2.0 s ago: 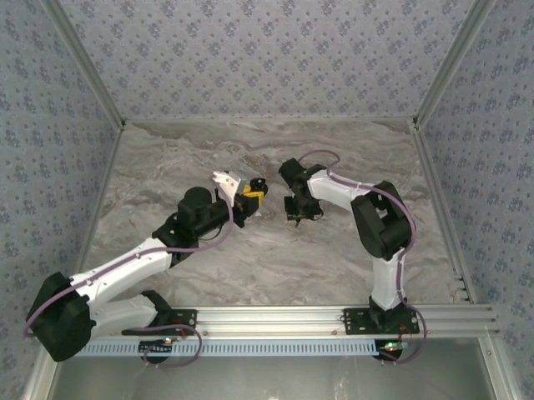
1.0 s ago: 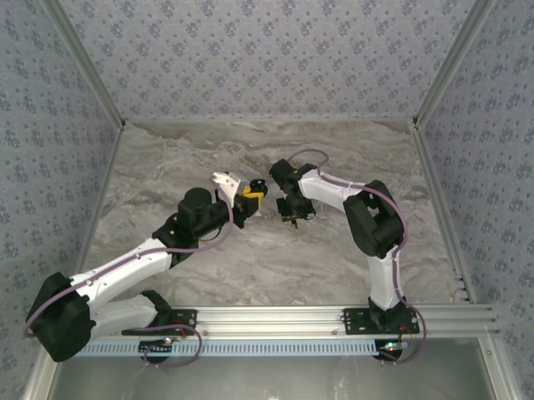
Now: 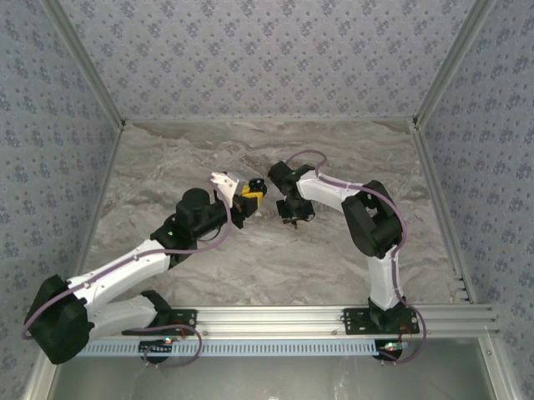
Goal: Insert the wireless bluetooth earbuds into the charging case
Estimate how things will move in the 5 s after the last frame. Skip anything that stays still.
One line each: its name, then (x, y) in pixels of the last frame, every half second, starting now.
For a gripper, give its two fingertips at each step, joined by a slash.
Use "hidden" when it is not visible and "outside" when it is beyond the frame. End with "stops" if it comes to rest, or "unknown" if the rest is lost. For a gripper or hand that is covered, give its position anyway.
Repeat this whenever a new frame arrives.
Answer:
black round charging case: (258, 186) (258, 186) (258, 189) (259, 192) (261, 196) (267, 201) (277, 200) (282, 197) (286, 195) stops
robot's left gripper: (256, 191)/(259, 194) (256, 191)/(259, 194) (256, 191)/(259, 194) (255, 191)/(258, 194) (258, 202)/(262, 204) (265, 204)/(269, 206) (276, 204)/(279, 207) (281, 202)/(284, 204) (287, 199)/(289, 201) stops
robot's right gripper: (290, 221)/(297, 219) (290, 222)/(297, 220) (292, 221)/(297, 221) (294, 221)/(299, 220) (296, 211)/(301, 211) (296, 197)/(300, 197) (294, 188)/(298, 188) (288, 186)/(293, 185) stops

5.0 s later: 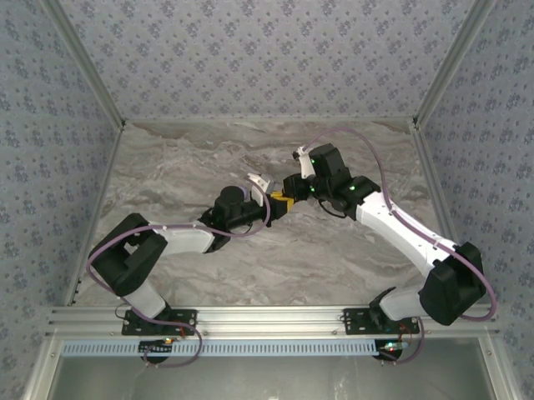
robot's left gripper: (288, 198)/(291, 200) (289, 198)/(292, 200) (290, 197)/(292, 199) (289, 196)/(291, 197) (289, 195)/(292, 197) (288, 193)/(291, 195) (282, 192)/(285, 195) (284, 199)/(286, 202) (287, 201)/(288, 205) (285, 200)/(287, 203) (277, 194)/(280, 196)
robot's right gripper: (285, 184)/(290, 183) (286, 184)/(290, 183) (286, 184)/(290, 183) (285, 186)/(290, 185) (284, 187)/(292, 185) (287, 183)/(300, 179) (307, 181)/(317, 180) (299, 185)/(302, 184) (291, 185)/(293, 184) (291, 188)/(293, 187) (313, 188)/(319, 188)

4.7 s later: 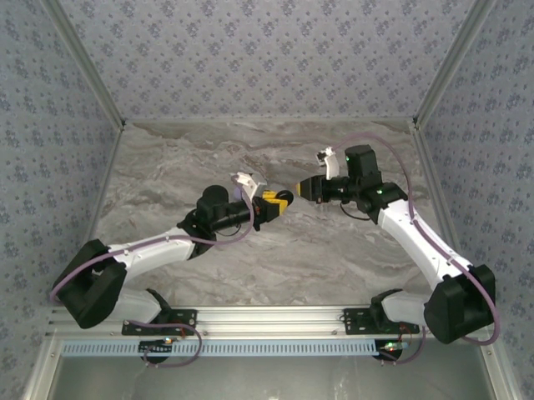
black round charging case: (285, 198) (278, 194) (274, 201) stops
robot's left gripper: (282, 199)/(285, 202) (272, 195)/(277, 197) (271, 201)/(275, 201) (271, 206)/(277, 206) (258, 203)/(274, 202) (225, 190)/(245, 193) (182, 186)/(205, 188) (148, 197)/(173, 195) (155, 195)/(181, 194) (159, 194)/(184, 194) (154, 190)/(182, 188)
robot's right gripper: (297, 188)/(301, 187) (318, 188)/(324, 188) (320, 191)/(326, 191) (321, 193)/(327, 193) (325, 193)/(333, 194) (353, 189)/(366, 191) (378, 194)/(392, 198) (378, 191)/(395, 197) (369, 191)/(387, 195) (367, 191)/(386, 194) (358, 193)/(386, 195)

